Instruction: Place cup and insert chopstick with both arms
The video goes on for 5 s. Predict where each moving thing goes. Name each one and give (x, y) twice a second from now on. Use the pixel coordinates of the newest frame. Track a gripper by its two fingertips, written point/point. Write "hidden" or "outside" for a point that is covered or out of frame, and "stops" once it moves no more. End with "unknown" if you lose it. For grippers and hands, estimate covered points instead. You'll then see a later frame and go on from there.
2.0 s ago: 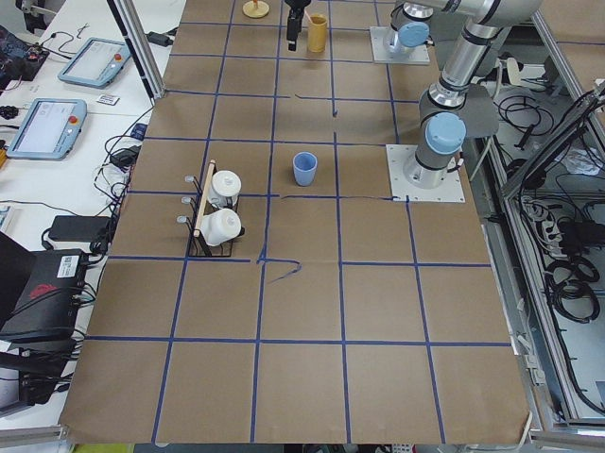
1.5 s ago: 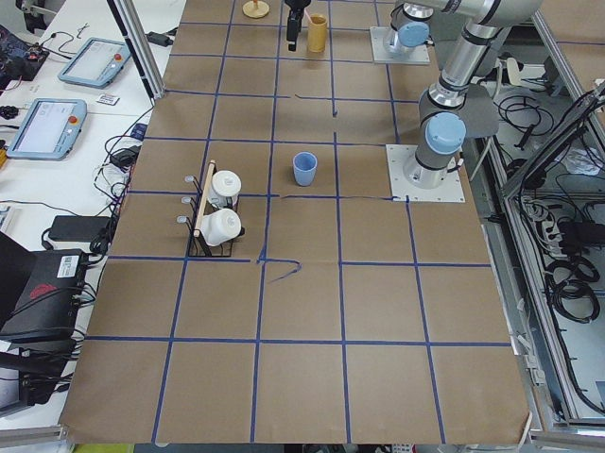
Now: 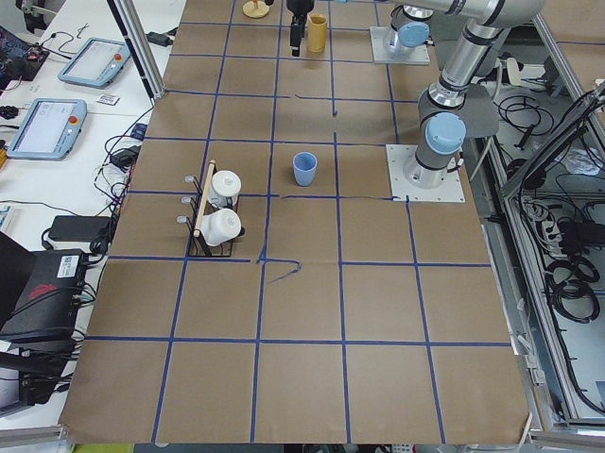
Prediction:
light blue cup: (304, 169) (304, 169) (304, 169) (304, 169) (304, 169) (297, 154) (285, 131) (273, 107) (264, 93) (257, 83) (255, 82)
robot's left gripper: (296, 58)/(300, 40) (296, 60)/(300, 42) (294, 104)/(300, 85) (300, 157)/(307, 137) (309, 166)/(311, 148) (309, 161)/(309, 155) (295, 150)/(295, 149) (273, 105)/(273, 104) (261, 70)/(260, 70) (255, 72)/(255, 71) (251, 68)/(247, 53)
robot's right gripper: outside outside outside outside outside outside outside (302, 9)/outside (305, 16)/(302, 3) (307, 17)/(303, 5) (307, 15)/(305, 7)

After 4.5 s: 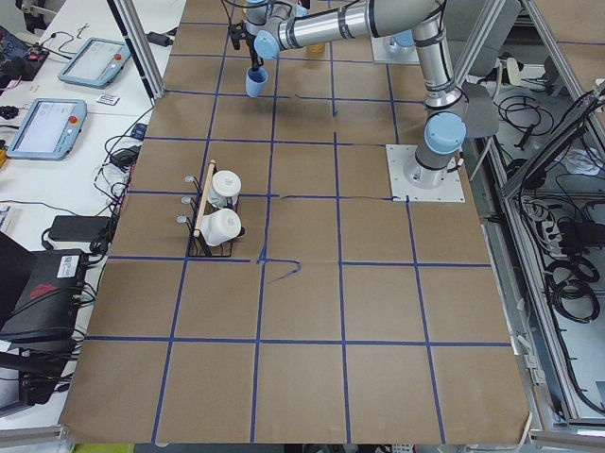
pink chopstick: hidden hidden hidden (311, 21) hidden hidden hidden hidden (239, 46) (243, 57) (247, 66)
robot's left gripper: (255, 72)/(255, 71) (250, 67)/(246, 51) (265, 56)/(267, 38) (298, 54)/(303, 35) (294, 53)/(300, 35) stops
robot's right gripper: (307, 17)/(304, 5) (307, 15)/(305, 7) (306, 13)/(305, 9) (305, 8)/(305, 7) outside outside outside (239, 4)/(239, 3) (236, 21)/(236, 20) (241, 32)/(241, 31) (242, 36)/(242, 33)

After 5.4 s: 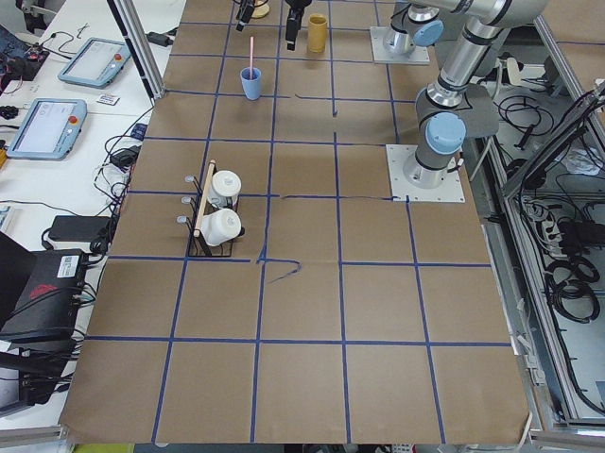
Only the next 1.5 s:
robot's right gripper: (240, 33)/(240, 24) (242, 11)/outside outside outside

